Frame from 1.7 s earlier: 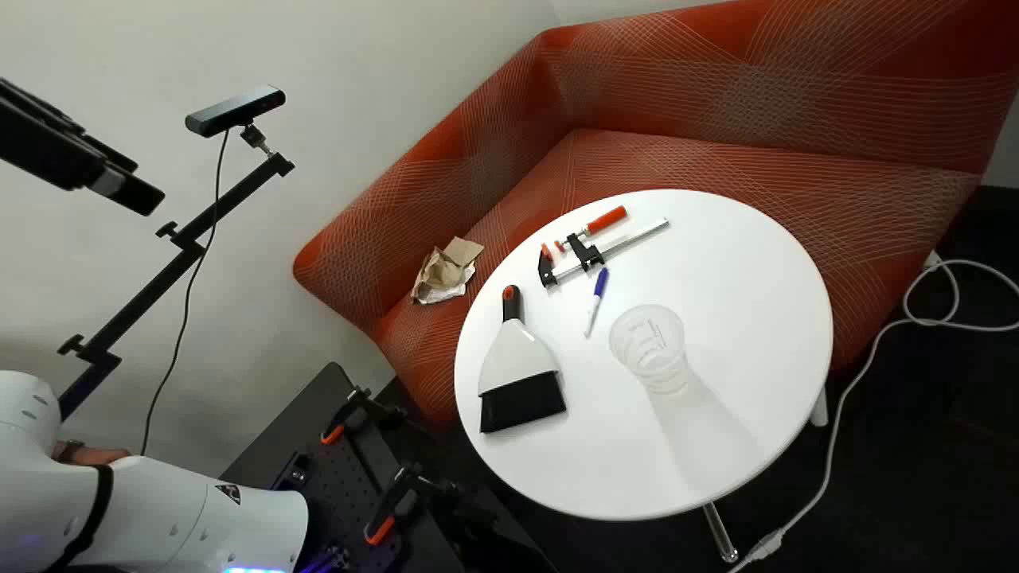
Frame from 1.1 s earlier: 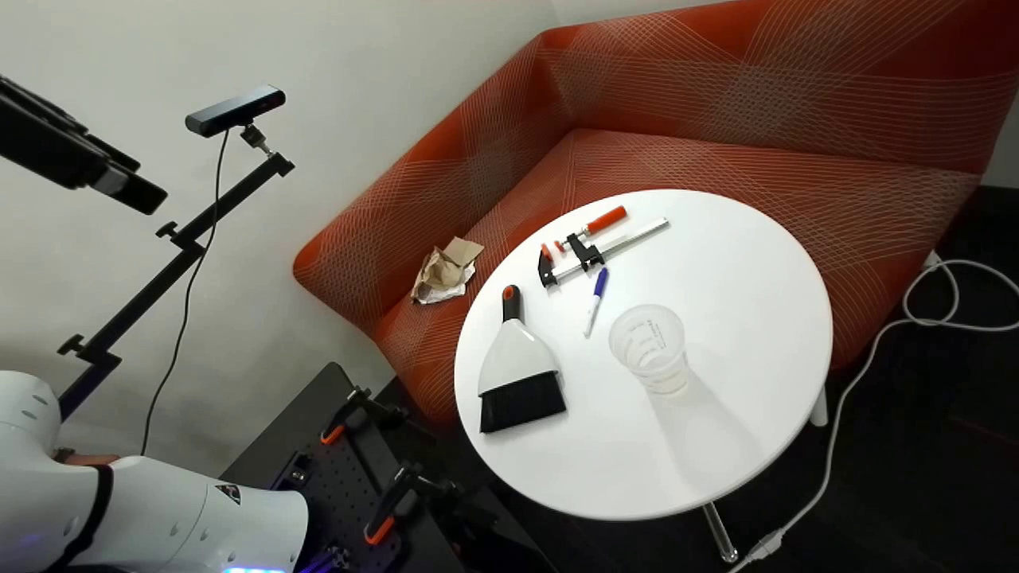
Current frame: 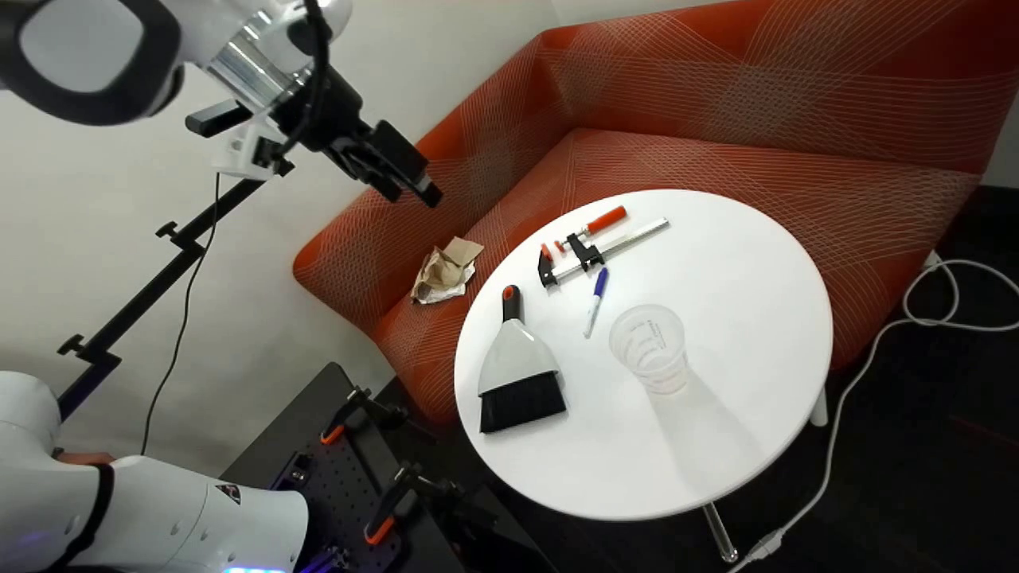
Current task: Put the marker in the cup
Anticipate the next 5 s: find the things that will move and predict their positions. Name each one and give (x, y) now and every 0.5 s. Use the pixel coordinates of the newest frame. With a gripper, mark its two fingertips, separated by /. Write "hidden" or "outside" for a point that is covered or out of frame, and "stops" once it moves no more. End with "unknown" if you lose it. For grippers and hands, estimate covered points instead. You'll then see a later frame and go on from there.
white marker with blue cap: (597, 302) (597, 302) (597, 302) (597, 302) (597, 302) (597, 302) (597, 302) (597, 301) (597, 297) (597, 292) (592, 273)
gripper: (438, 200)/(400, 197) (499, 221)/(458, 220) (506, 219)/(465, 218) (549, 229)/(504, 228) (582, 248)/(535, 245) (598, 263)/(551, 261) (614, 274)/(567, 272) (621, 283)/(574, 281) (619, 291)/(582, 289) (609, 289)/(598, 289) (608, 262)/(599, 261)

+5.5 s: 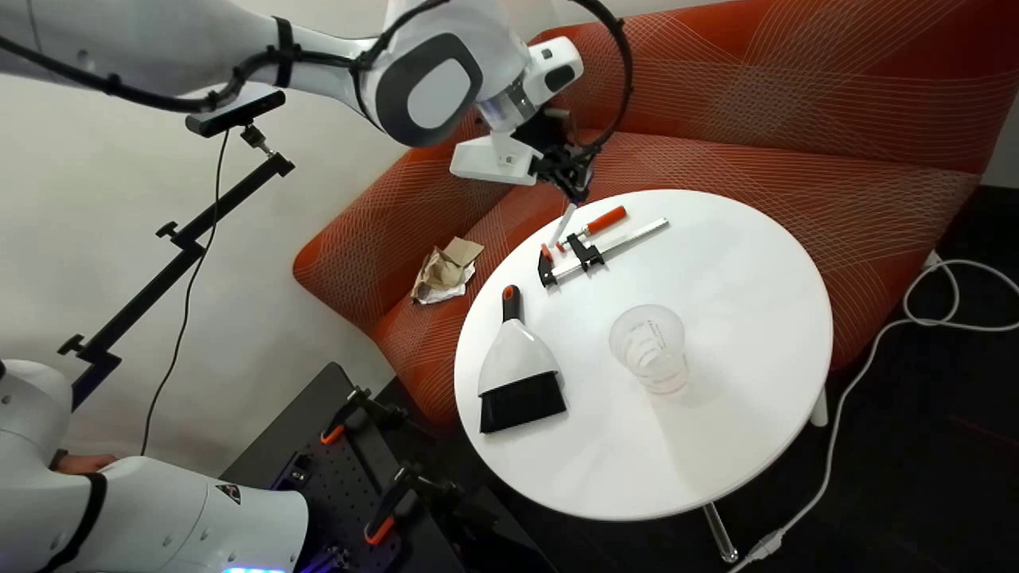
white marker with blue cap: (570, 210) (550, 194) (564, 184) (600, 188) (637, 191) (653, 206) (661, 226) (670, 245) (673, 268) (677, 290) (673, 308)
gripper: (587, 198)/(578, 197) (561, 173)/(552, 172) (578, 172)/(570, 171) (616, 172)/(610, 170) (652, 180)/(648, 176) (690, 190)/(689, 184) (695, 222)/(700, 214) (677, 245)/(687, 236) (677, 263)/(688, 254) (684, 290)/(695, 281) (677, 310)/(688, 302)

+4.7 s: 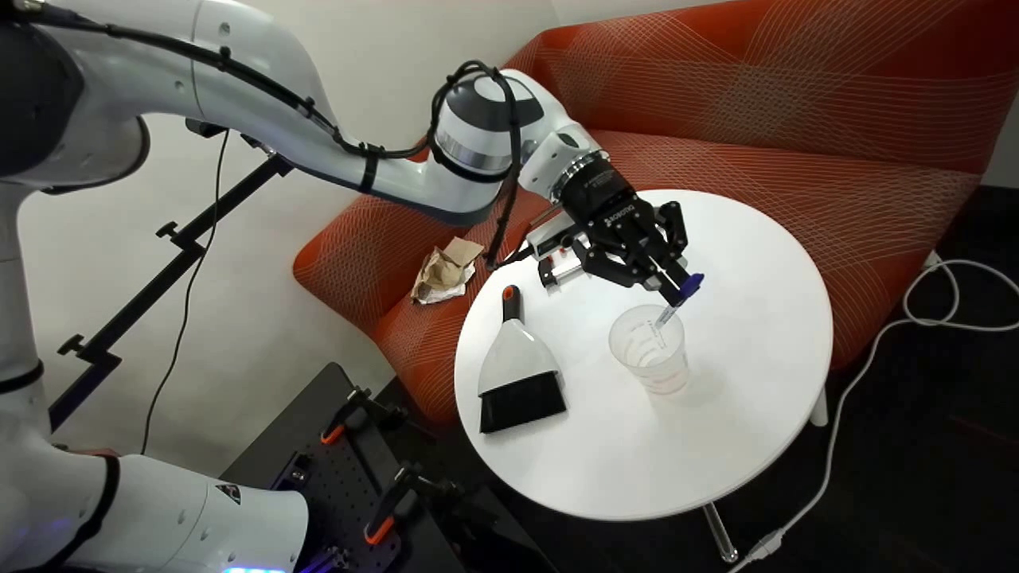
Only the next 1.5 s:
white marker with blue cap: (678, 301) (668, 314) (661, 336) (656, 360)
gripper: (682, 301)/(693, 293) (670, 316)/(681, 309) (655, 327)/(678, 312) (639, 307)/(694, 269)

